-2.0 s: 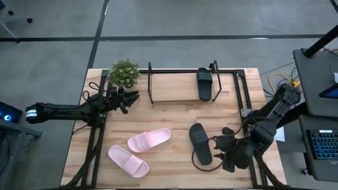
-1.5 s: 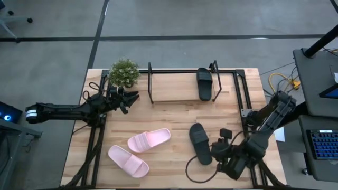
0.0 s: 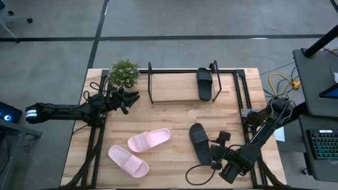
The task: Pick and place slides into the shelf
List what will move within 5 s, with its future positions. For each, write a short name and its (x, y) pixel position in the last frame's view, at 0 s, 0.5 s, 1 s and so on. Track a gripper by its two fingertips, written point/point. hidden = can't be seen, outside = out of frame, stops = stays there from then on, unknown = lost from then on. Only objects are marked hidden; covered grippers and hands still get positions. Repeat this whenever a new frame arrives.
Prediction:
robot's right gripper: (207, 149)/(209, 142) (206, 151)/(207, 143) (204, 147)/(205, 140) (203, 147)/(204, 140) (201, 145)/(202, 139) (199, 142)/(200, 135) (197, 141)/(199, 134) (197, 140)/(199, 134) (198, 139)/(198, 137) stops

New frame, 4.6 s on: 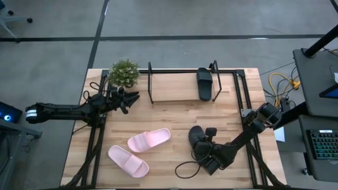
black slide sandal: (200, 146) (201, 144) (202, 143) (202, 140) (202, 138) (201, 138) (201, 139) (201, 138) (202, 139) (204, 139) (205, 137)
robot's right gripper: (198, 138)/(198, 138) (199, 137)/(199, 137) (201, 133)/(201, 133) (202, 129)/(203, 129) (203, 126)/(203, 126) (203, 126)/(203, 126) (202, 126)/(202, 126) (202, 126)/(202, 126) (202, 126)/(202, 126) (202, 128)/(202, 128) (205, 126)/(205, 126)

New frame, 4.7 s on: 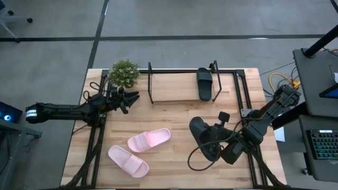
black slide sandal: (205, 139) (205, 136) (203, 131) (200, 124) (198, 114) (196, 104) (194, 92) (193, 82) (191, 81) stops
robot's right gripper: (203, 127)/(203, 127) (204, 125)/(204, 125) (203, 121)/(203, 121) (201, 112)/(201, 112) (200, 101)/(200, 101) (196, 94)/(196, 94) (195, 82)/(195, 82) (194, 71)/(194, 71) (189, 72)/(189, 72) stops

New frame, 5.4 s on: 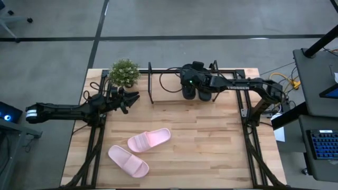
robot's right gripper: (187, 73)/(187, 73) (189, 74)/(189, 74) (189, 74)/(189, 74) (188, 75)/(189, 75) (187, 75)/(187, 75) (189, 75)/(189, 75) (190, 76)/(190, 76) (191, 77)/(191, 77) (190, 79)/(191, 76) (192, 83)/(193, 79) (193, 81)/(194, 77)

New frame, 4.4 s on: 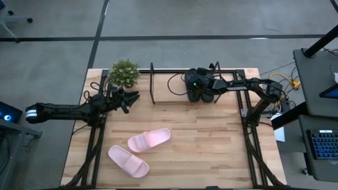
robot's left gripper: (139, 92)/(140, 95) (139, 92)/(140, 95) (139, 92)/(140, 95) (139, 92)/(140, 95) (139, 92)/(140, 95) (139, 92)/(140, 95) (139, 92)/(140, 95) (141, 100)/(141, 104) (143, 113)/(142, 117) (137, 124)/(136, 127) (136, 137)/(135, 140)
robot's right gripper: (192, 83)/(193, 79) (192, 81)/(194, 76) (192, 82)/(194, 78) (184, 94)/(186, 89) (185, 101)/(185, 99) (205, 101)/(205, 101) (214, 104)/(214, 104) stops

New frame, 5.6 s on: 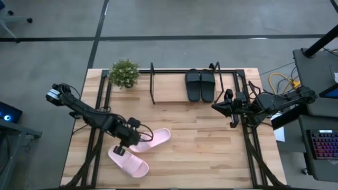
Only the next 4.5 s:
robot's left gripper: (136, 141)/(134, 144) (135, 143)/(136, 146) (139, 141)/(144, 142) (133, 142)/(139, 144) (135, 143)/(142, 144) (141, 145)/(148, 145) (142, 143)/(147, 144) (145, 144)/(145, 144) stops

